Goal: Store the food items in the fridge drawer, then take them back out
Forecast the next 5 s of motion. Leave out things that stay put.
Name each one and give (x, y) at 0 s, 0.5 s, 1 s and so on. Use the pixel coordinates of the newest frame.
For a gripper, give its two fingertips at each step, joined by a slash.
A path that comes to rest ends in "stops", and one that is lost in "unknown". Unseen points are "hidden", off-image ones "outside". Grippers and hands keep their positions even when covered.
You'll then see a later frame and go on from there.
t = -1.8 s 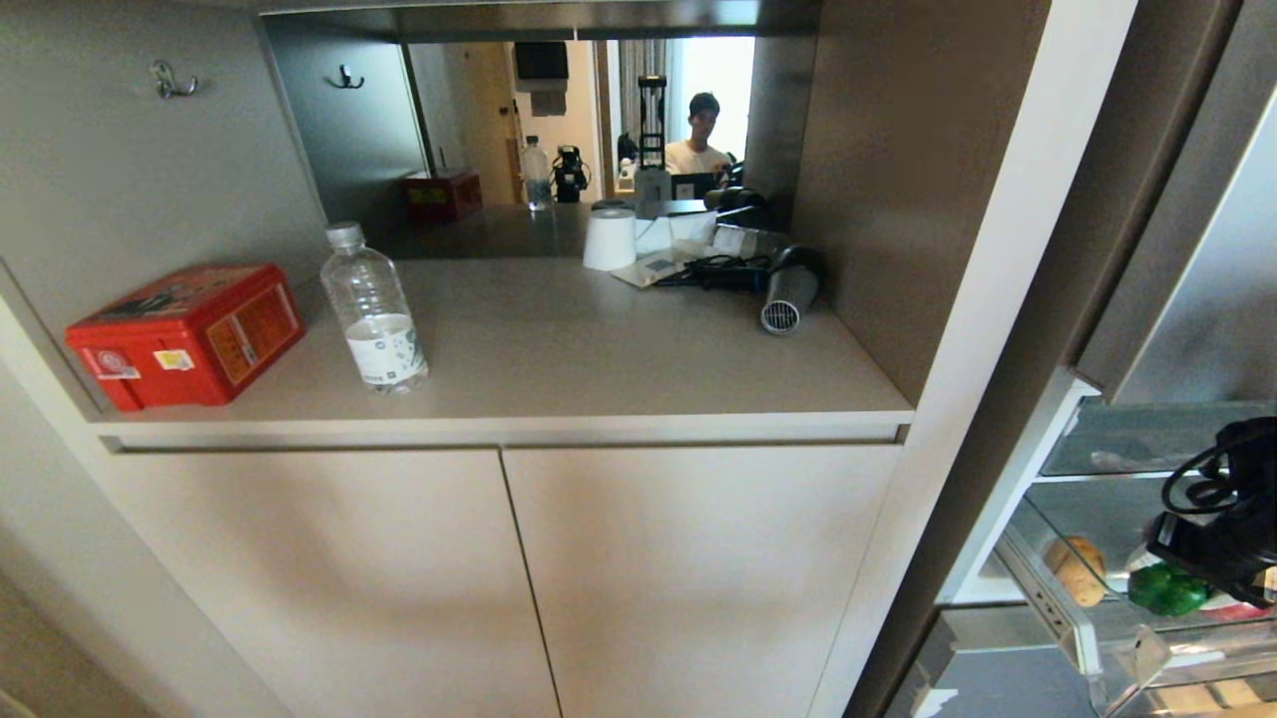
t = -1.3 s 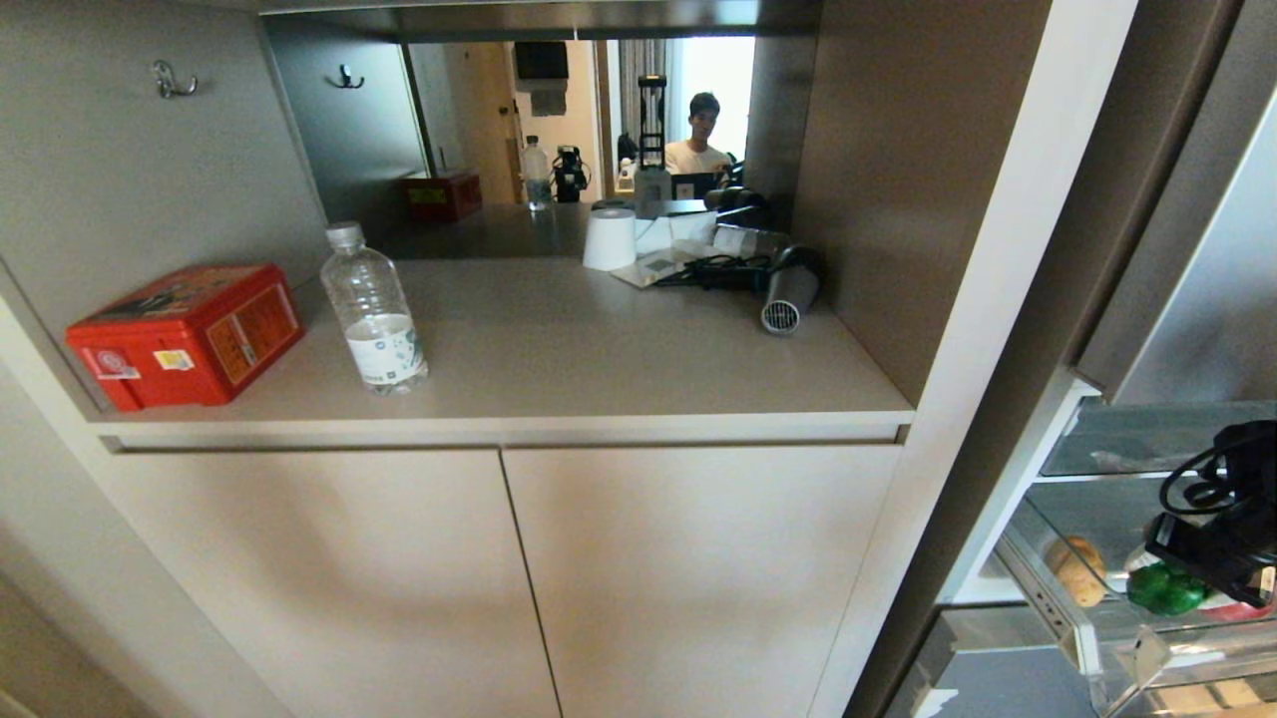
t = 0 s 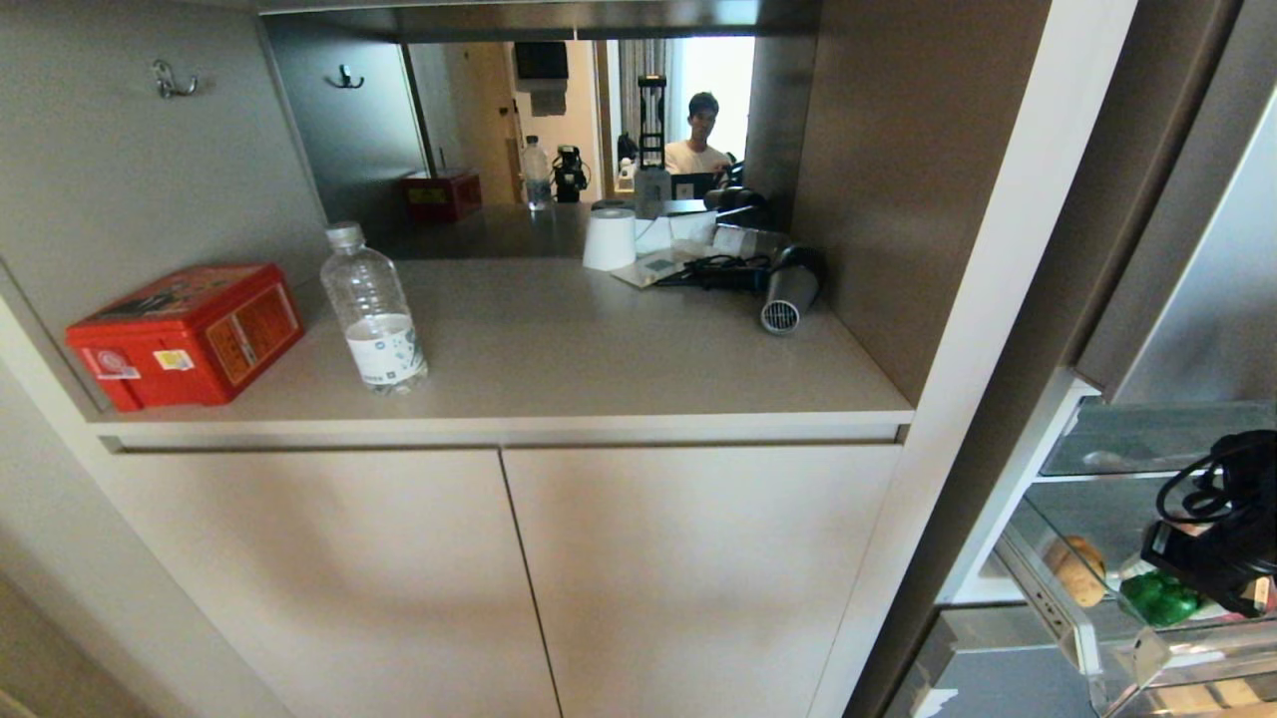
robot's right gripper: (1120, 565)/(1177, 597) (1118, 566)/(1174, 599) (1108, 560)/(1185, 604) (1104, 558)/(1190, 609) (1105, 558)/(1196, 612) (1110, 556)/(1204, 612) (1120, 551)/(1212, 607) (1176, 570)/(1181, 573) (1193, 563)/(1195, 564) (1202, 564)/(1204, 565) (1206, 567)/(1208, 569)

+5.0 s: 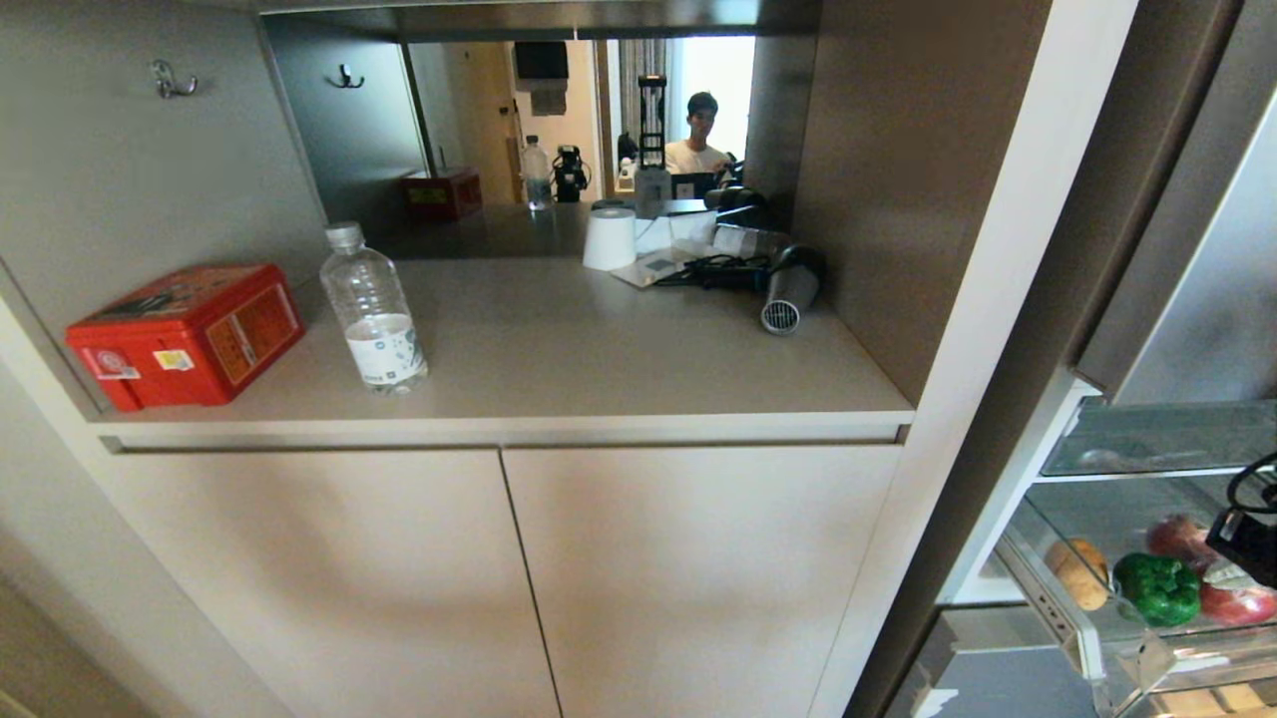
green bell pepper: (1157, 588) (1151, 588) (1149, 588) (1154, 588) (1156, 590) (1151, 606) (1145, 622) stops
robot's right gripper: (1206, 567)/(1208, 569) (1193, 577)/(1195, 579) (1189, 580)/(1191, 582) (1194, 563)/(1196, 564) (1188, 558)/(1190, 560) (1178, 565)/(1181, 566) (1178, 571)/(1181, 572) (1201, 570)/(1204, 571) (1218, 572)/(1220, 573) (1217, 572)/(1219, 573) (1206, 556)/(1209, 558)

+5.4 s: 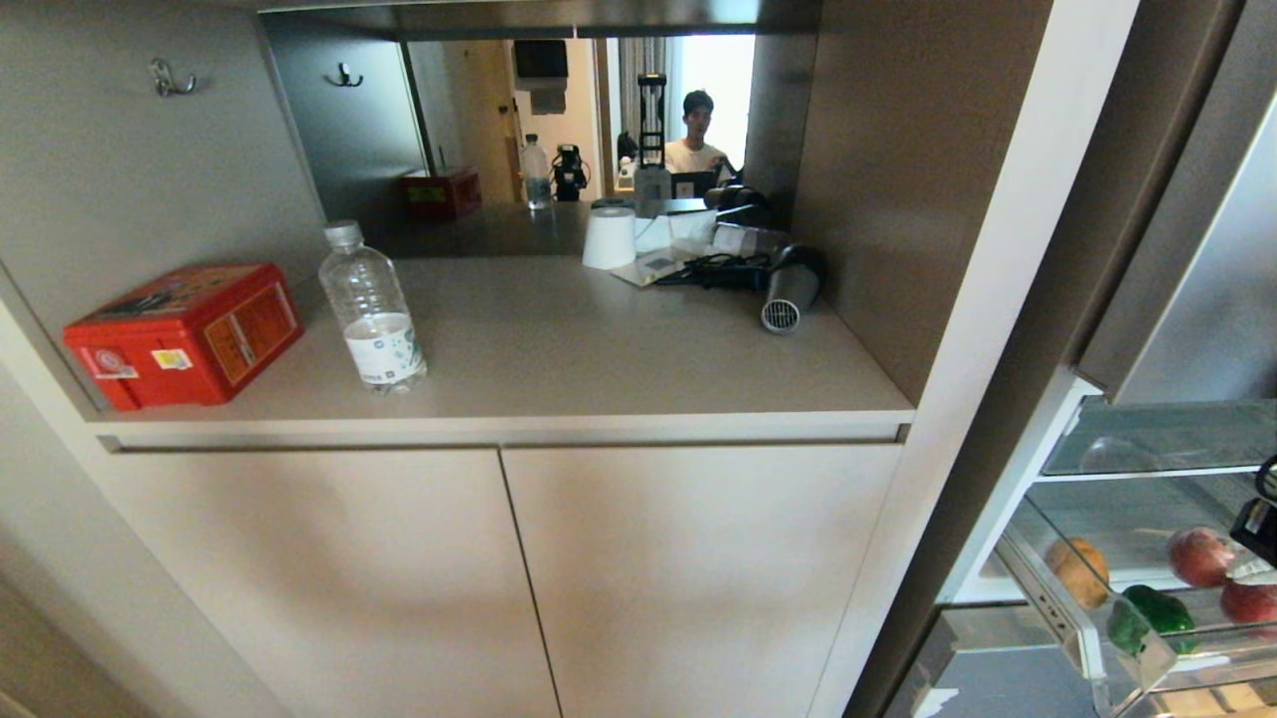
green bell pepper: (1151, 620) (1151, 620) (1151, 620) (1151, 620) (1146, 615) (1119, 587) (1075, 542) (1053, 523) (1047, 516) stops
bright red apple: (1253, 600) (1253, 600) (1253, 600) (1253, 600) (1250, 595) (1230, 571) (1196, 533) (1170, 512) (1158, 503) stops
dull red apple: (1201, 556) (1201, 556) (1201, 556) (1201, 556) (1197, 553) (1172, 531) (1130, 493) (1105, 473) (1095, 466) stops
clear plastic fridge drawer: (1167, 598) (1167, 598) (1167, 598) (1167, 598) (1166, 594) (1159, 574) (1150, 543) (1144, 525) stops
robot's right gripper: (1229, 562)/(1232, 564) outside outside outside outside (1267, 635)/(1268, 637) (1212, 573)/(1213, 575) (1182, 552)/(1183, 554) (1157, 539)/(1158, 541) (1179, 549)/(1180, 551) outside

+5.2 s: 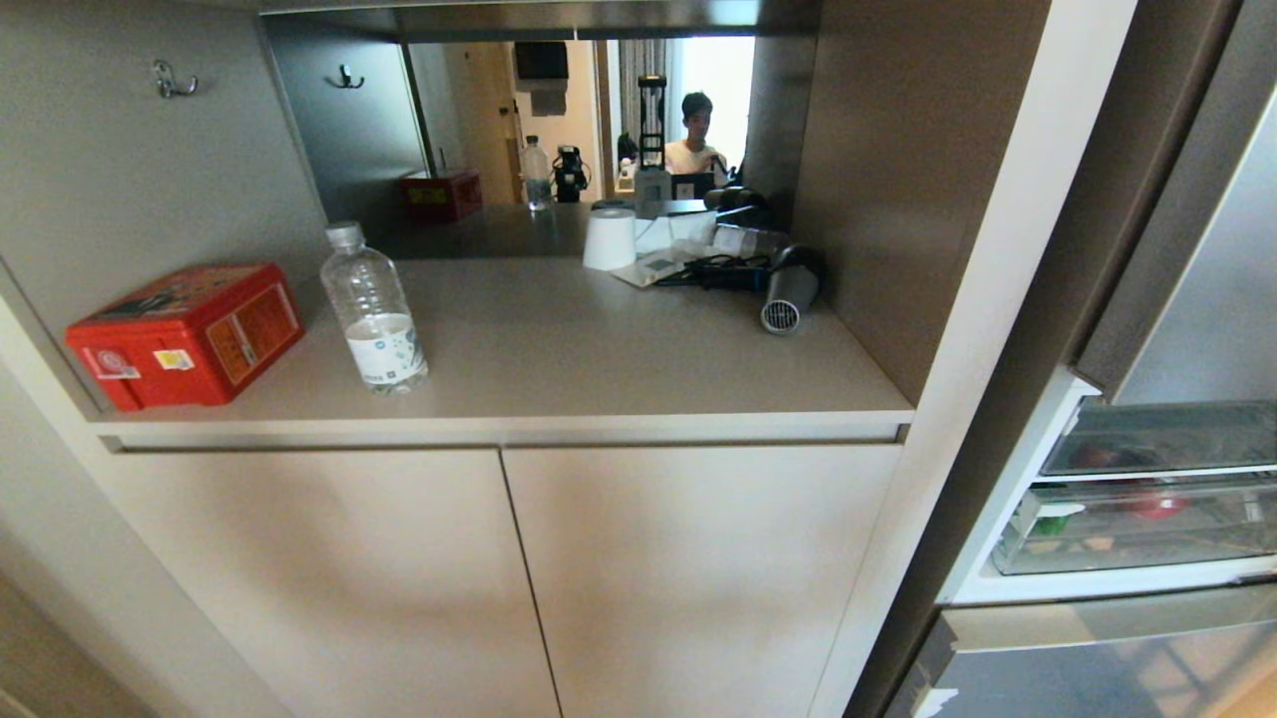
green bell pepper: (1045, 515) (1045, 515) (1045, 515) (1045, 515) (1045, 515) (971, 495) (808, 459) (678, 445) (629, 443) stops
bright red apple: (1155, 501) (1155, 501) (1155, 501) (1155, 501) (1155, 501) (1070, 474) (887, 426) (748, 404) (694, 399) stops
dull red apple: (1093, 465) (1093, 465) (1093, 465) (1093, 465) (1093, 465) (1014, 443) (842, 404) (709, 387) (658, 385) stops
clear plastic fridge drawer: (1139, 517) (1139, 517) (1139, 517) (1139, 517) (1139, 517) (1062, 490) (886, 443) (741, 423) (686, 419) stops
small silver fridge door: hidden hidden hidden hidden hidden hidden (1195, 467) (1090, 437) (1034, 419) stops

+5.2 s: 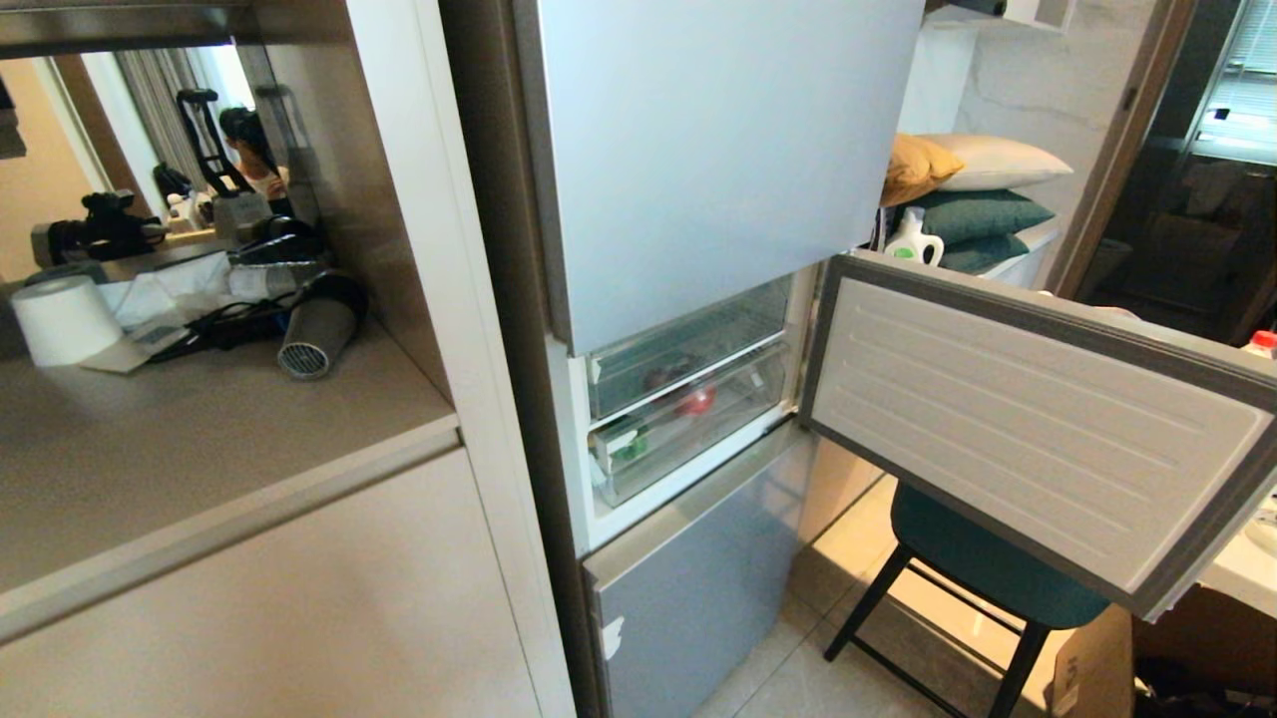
small silver fridge door: (1034, 419) (1034, 419) (1034, 419) (1034, 419) (1034, 419) (1034, 419) (1034, 419) (1034, 419) (1032, 425) (1023, 439) (993, 456)
robot's right gripper: outside outside outside outside outside outside outside outside (1246, 456)/(1247, 457) (1211, 477)/(1212, 478) (1131, 462)/(1132, 463)

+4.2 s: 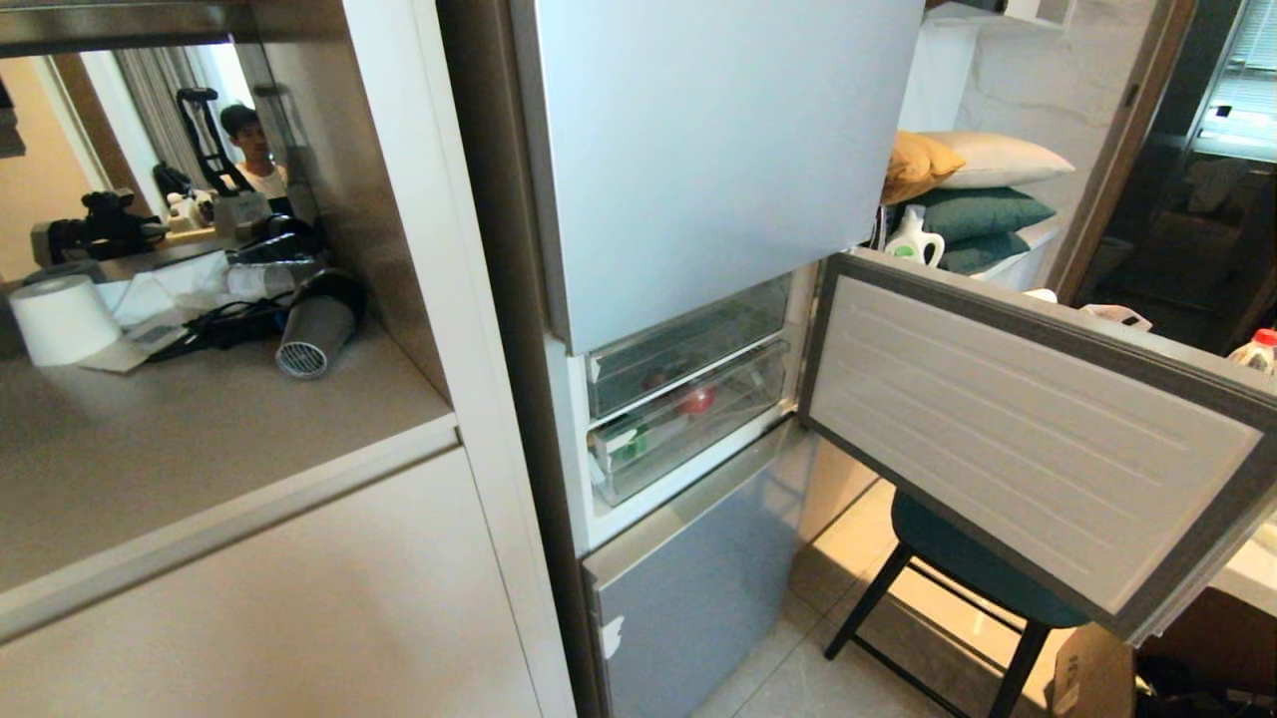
small silver fridge door: (1032, 429) (1018, 445) (961, 463) (884, 476) (818, 462) (763, 450) (757, 449) (752, 446) (746, 444) (742, 443) (799, 431)
robot's right gripper: (1234, 469)/(1235, 470) (1191, 477)/(1192, 478) (1086, 456)/(1086, 457) (954, 454)/(955, 455) (860, 414)/(861, 414) (806, 382)/(807, 382) (800, 397)/(801, 397) (798, 390)/(799, 391) (777, 380)/(778, 381) (765, 394)/(766, 394) (764, 400)/(765, 400)

